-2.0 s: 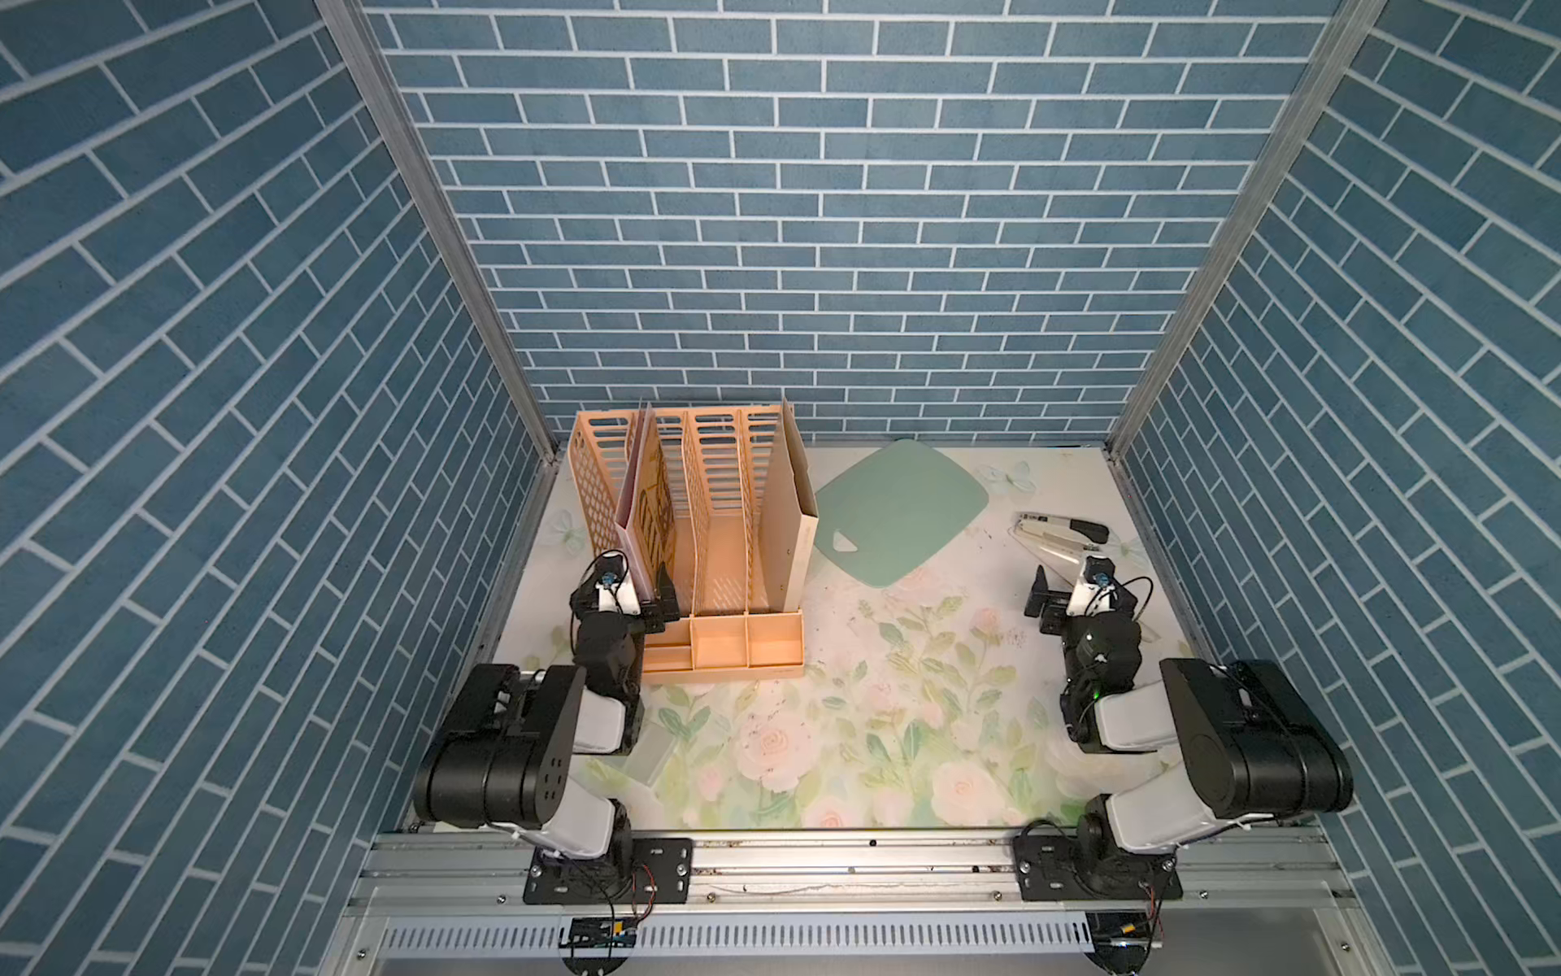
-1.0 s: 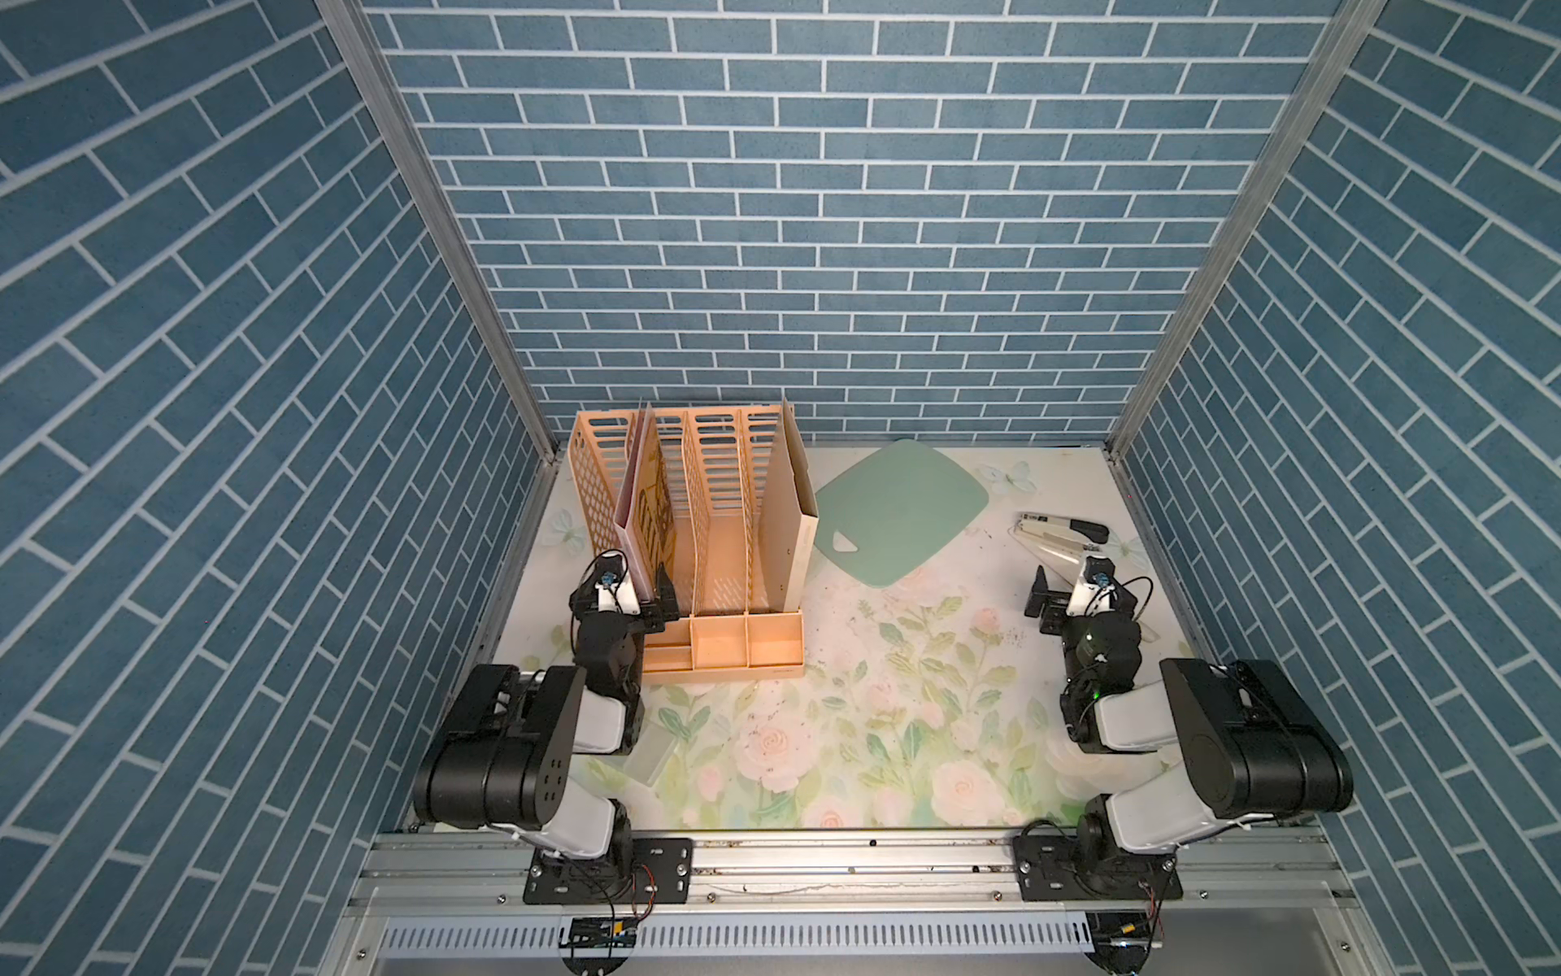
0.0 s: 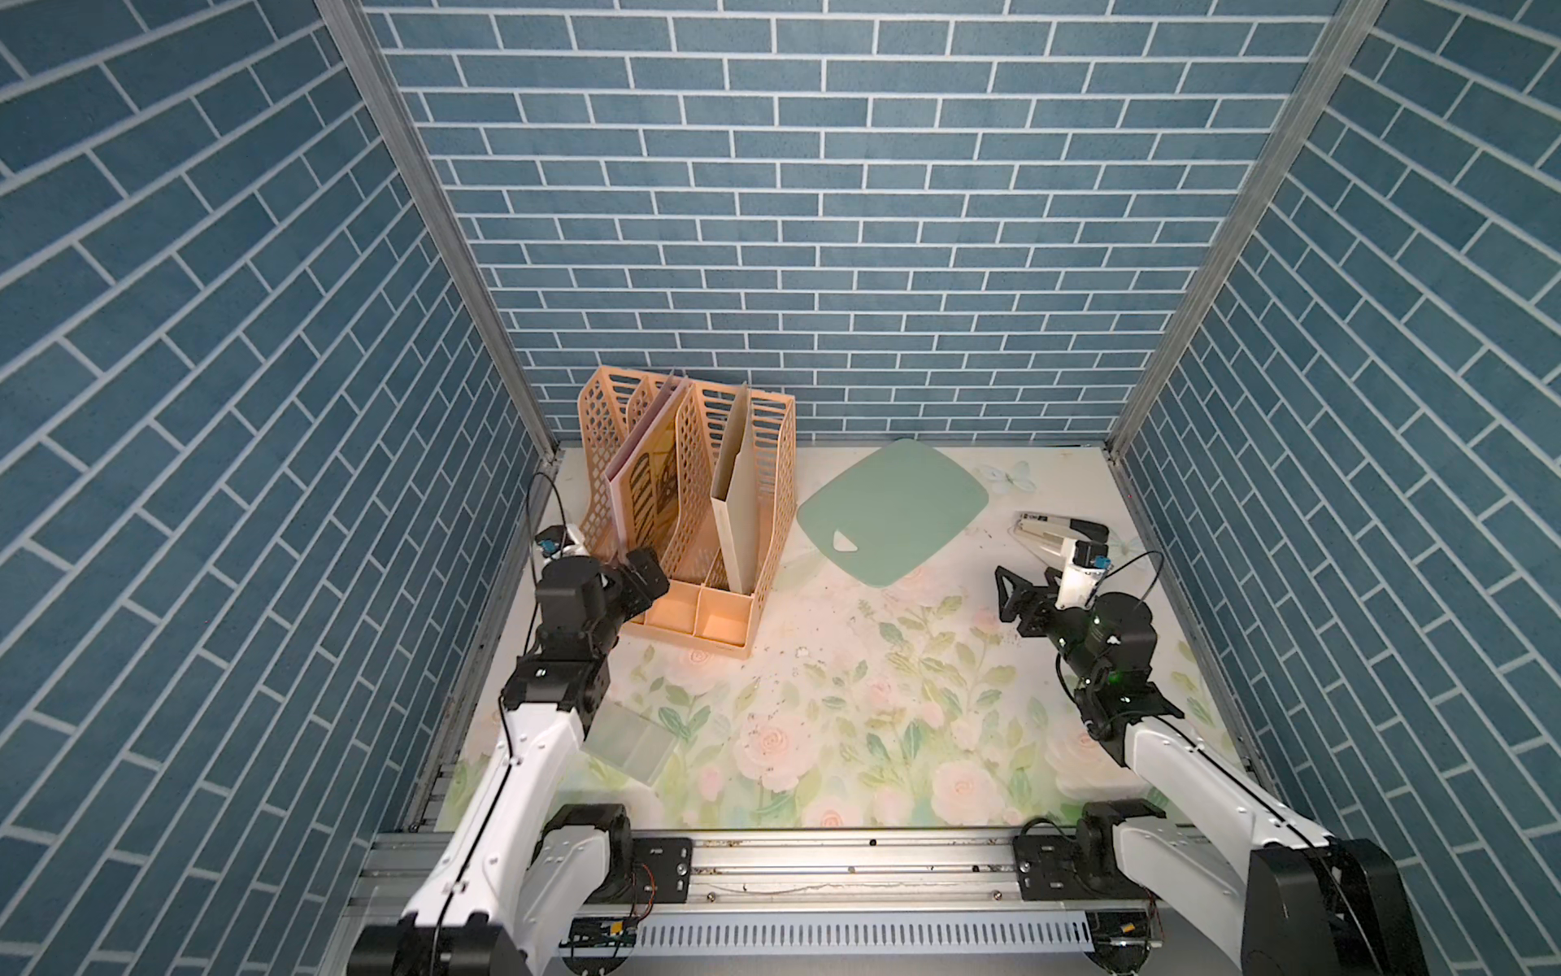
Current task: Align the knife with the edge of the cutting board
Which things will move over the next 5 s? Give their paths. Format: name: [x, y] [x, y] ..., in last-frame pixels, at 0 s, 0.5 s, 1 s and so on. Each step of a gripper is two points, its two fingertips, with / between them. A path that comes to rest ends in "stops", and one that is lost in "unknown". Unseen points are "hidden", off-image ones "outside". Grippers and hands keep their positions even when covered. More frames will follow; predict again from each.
orange desk file organizer: [683, 510] [683, 510] [683, 510] [680, 504] [674, 484] [666, 456] stops
green cutting board: [893, 512] [893, 512] [893, 512] [893, 512] [893, 512] [893, 512] [893, 512] [890, 516] [867, 544] [844, 576] [844, 576]
robot's left gripper: [598, 582]/[651, 551] [657, 646]/[700, 618] [713, 678]/[747, 655] [742, 663]/[766, 645] [739, 613]/[755, 599] [695, 554]/[710, 541] [703, 595]/[730, 585] [698, 662]/[727, 648] [699, 664]/[728, 648] [700, 661]/[730, 644] [704, 655]/[734, 634]
robot's right gripper: [999, 569]/[1045, 571] [916, 564]/[946, 566] [858, 530]/[874, 537] [850, 529]/[866, 538] [862, 551]/[879, 560] [870, 563]/[888, 570] [851, 533]/[868, 538] [820, 542]/[835, 546] [788, 585]/[804, 588] [754, 610]/[769, 609] [874, 501]/[894, 504]

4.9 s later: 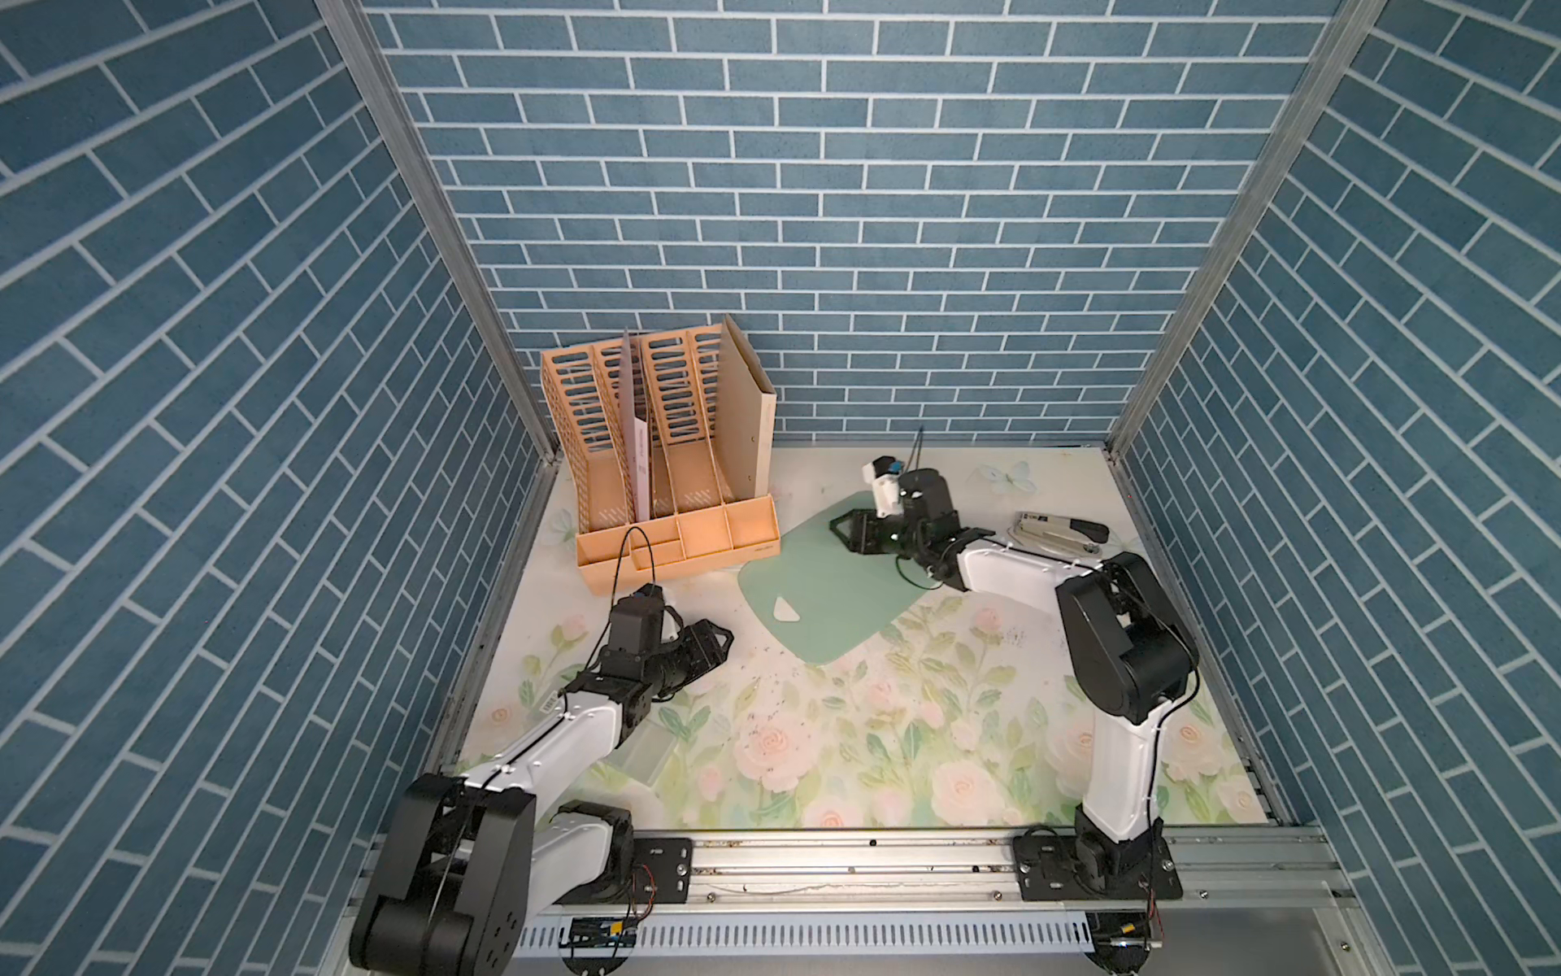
green cutting board: [844, 576] [844, 576] [840, 584] [831, 603] [823, 622] [819, 641] [817, 651] [817, 651] [815, 655] [813, 666] [815, 669]
robot's left gripper: [702, 654]/[732, 636] [716, 656]/[747, 634] [729, 628]/[758, 607] [725, 622]/[755, 603] [712, 623]/[745, 605] [707, 635]/[742, 617] [704, 651]/[740, 633] [695, 660]/[735, 642] [704, 667]/[741, 649] stops
robot's right gripper: [830, 525]/[848, 525] [917, 503]/[936, 510] [905, 524]/[921, 531] [904, 566]/[922, 572] [906, 608]/[924, 613] [908, 641]/[926, 645] [913, 655]/[938, 660] [916, 609]/[944, 616] [896, 620]/[920, 627] [891, 633]/[915, 640] [898, 642]/[924, 650]

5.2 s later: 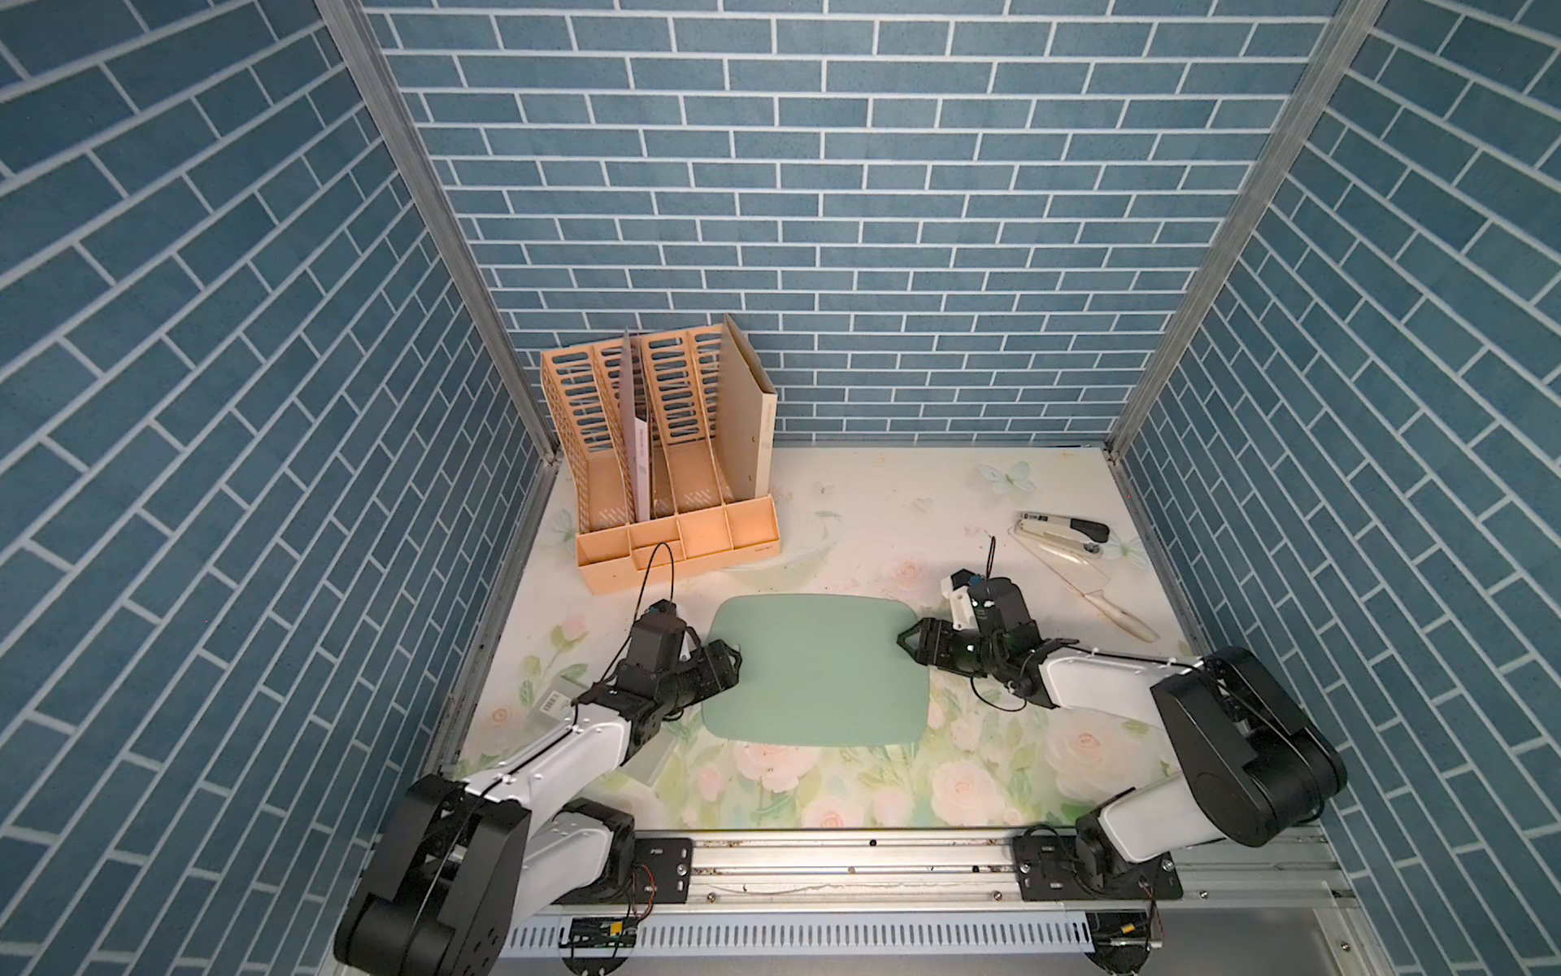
cream kitchen knife: [1081, 586] [1081, 586] [1081, 586] [1081, 586] [1080, 586] [1072, 585] [1055, 583] [1028, 583] [1021, 581] [1008, 581] [985, 583]
robot's left gripper: [703, 677]/[741, 659] [696, 656]/[747, 636] [684, 634]/[738, 616] [686, 648]/[740, 631] stops
robot's right gripper: [898, 640]/[925, 648] [917, 602]/[947, 610] [1031, 557]/[1066, 566] [1060, 570]/[1103, 568] [1079, 602]/[1118, 601] [1071, 602]/[1106, 601] [1048, 603]/[1077, 601] [1012, 607]/[1041, 607] [1009, 605]/[1030, 608] [1008, 604]/[1023, 606] [979, 609]/[992, 611]

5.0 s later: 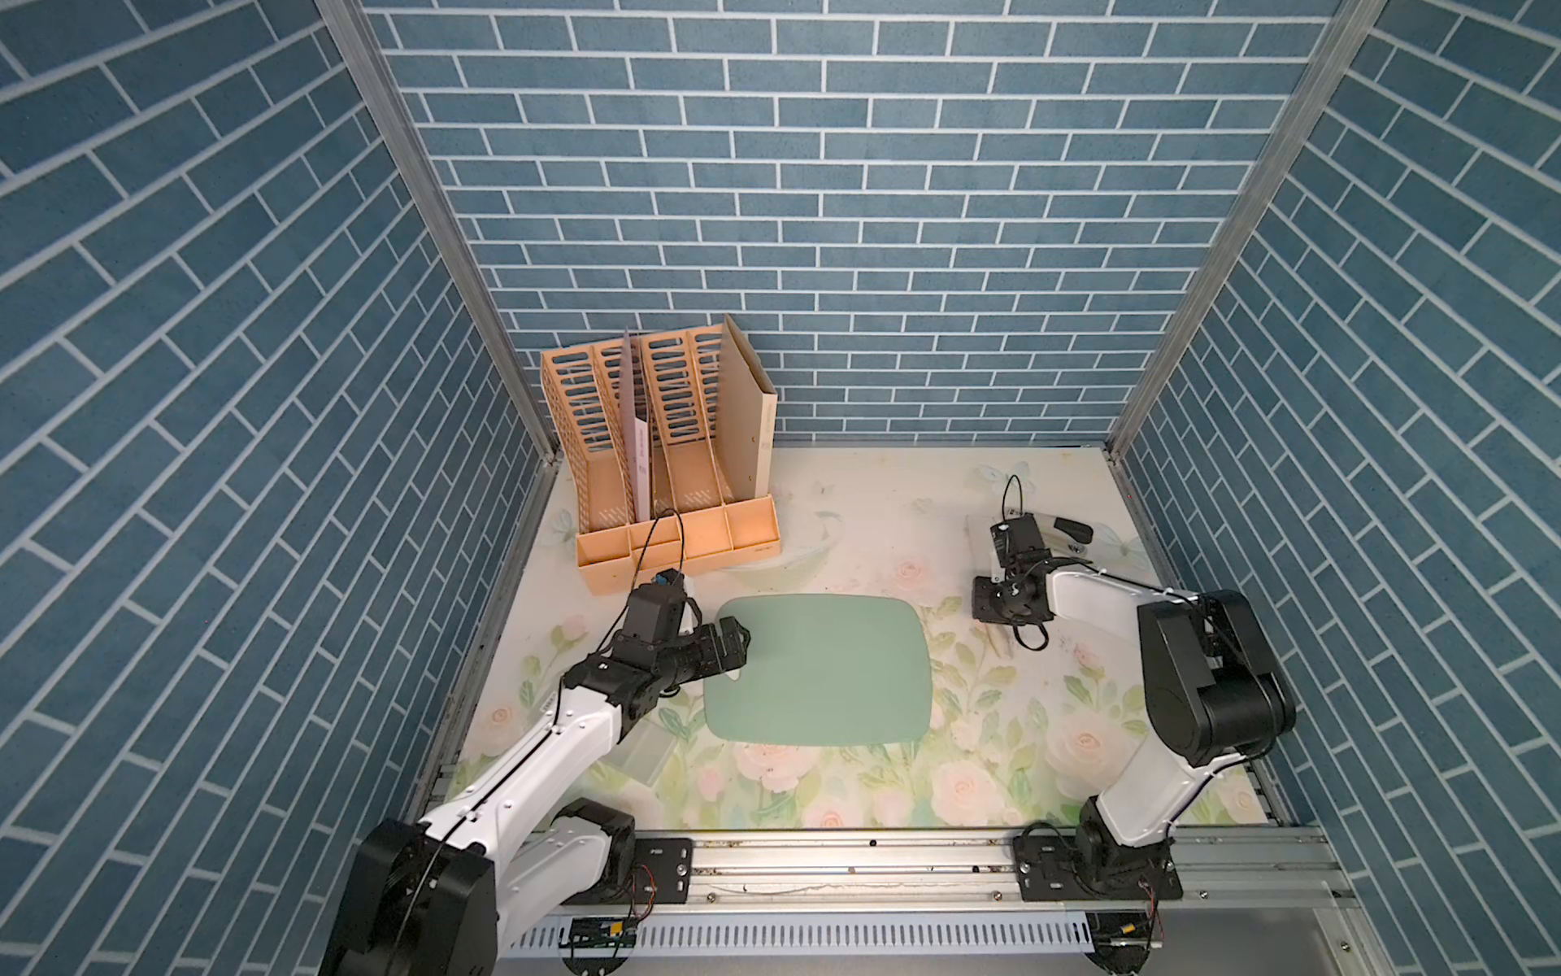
cream kitchen knife: [985, 583] [949, 588] [971, 625] [996, 635] [982, 639] [924, 656] [904, 689] [900, 703] stops
robot's left gripper: [695, 651]/[748, 636] [695, 652]/[748, 637] [694, 653]/[747, 637] [693, 652]/[746, 636] [692, 654]/[746, 638] [693, 656]/[746, 639] [692, 661]/[745, 643] [687, 611]/[745, 599] [666, 589]/[728, 585] stops
robot's right gripper: [979, 609]/[992, 611] [944, 617]/[956, 618] [962, 650]/[974, 653] [1002, 665]/[1015, 670] [967, 657]/[979, 663] [902, 670]/[915, 673] [895, 714]/[909, 716] [888, 735]/[903, 735] stops

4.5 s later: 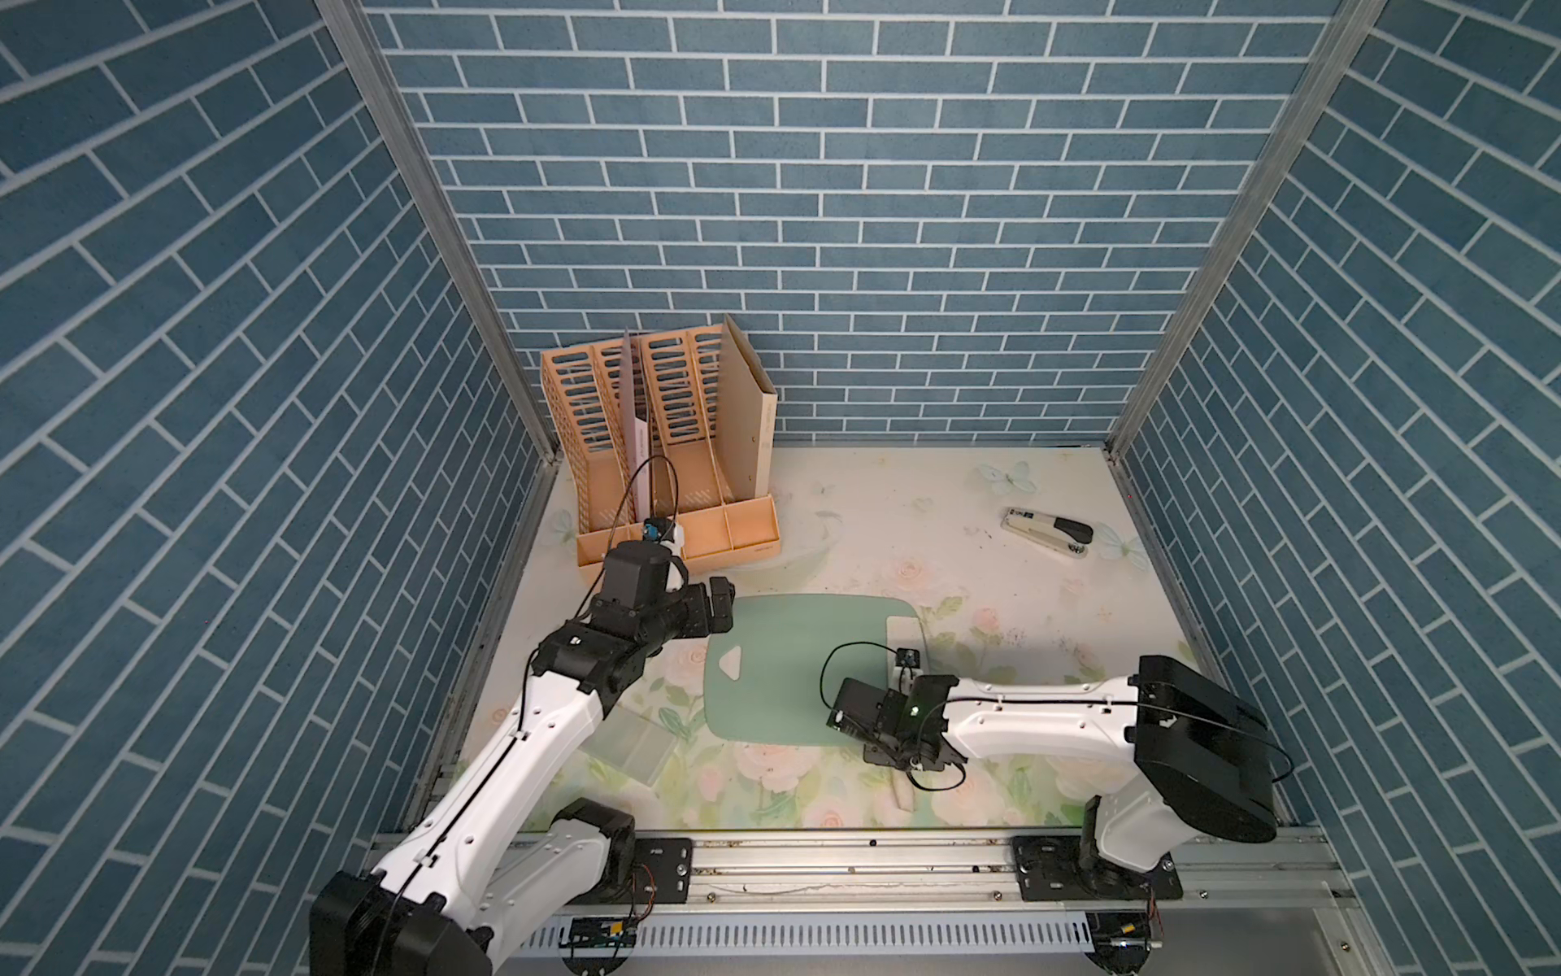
robot's left gripper: [670, 594]/[732, 589] [672, 595]/[734, 591] [688, 596]/[747, 595] [714, 607]/[768, 610] stops
robot's right gripper: [889, 739]/[904, 741] [889, 741]/[903, 742] [886, 746]/[900, 748] [885, 749]/[900, 751] [886, 751]/[901, 753] [886, 755]/[901, 756] [891, 758]/[905, 760] [891, 759]/[906, 761] stops

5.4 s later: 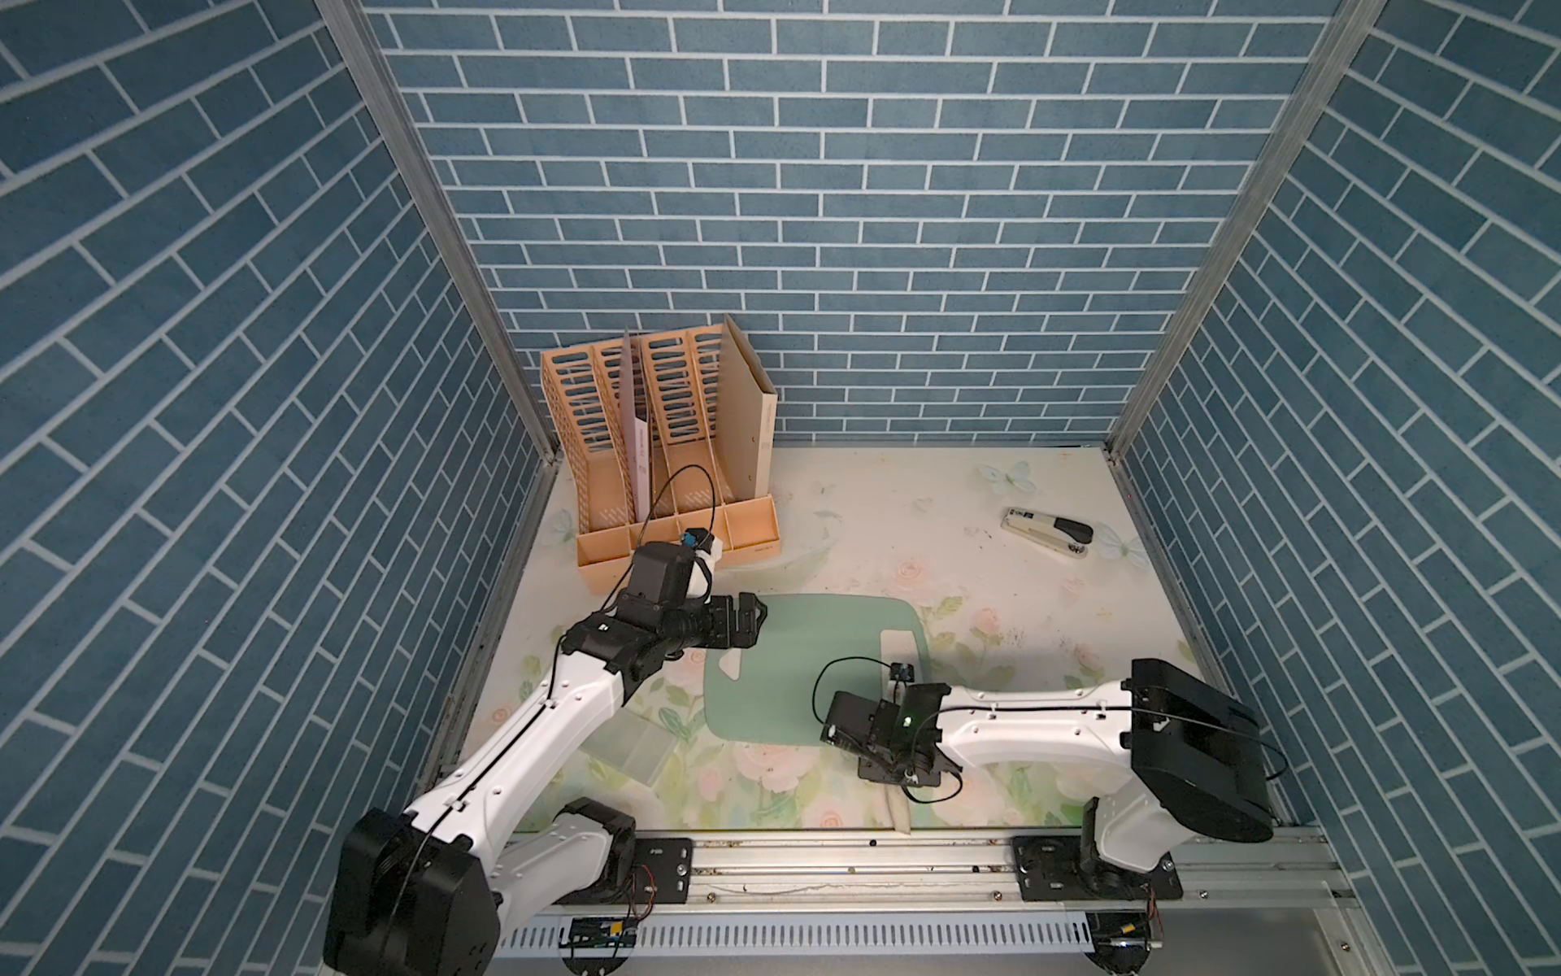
cream kitchen knife: [898, 725] [900, 708] [902, 703] [905, 698] [907, 691] stops
robot's left gripper: [709, 609]/[765, 611] [697, 697]/[750, 680] [703, 729]/[753, 706] [718, 711]/[766, 687] [717, 697]/[767, 676] [705, 669]/[761, 651] stops
robot's right gripper: [884, 759]/[899, 761] [885, 739]/[899, 742] [886, 734]/[901, 737] [889, 728]/[903, 730] [892, 719]/[906, 721] stops

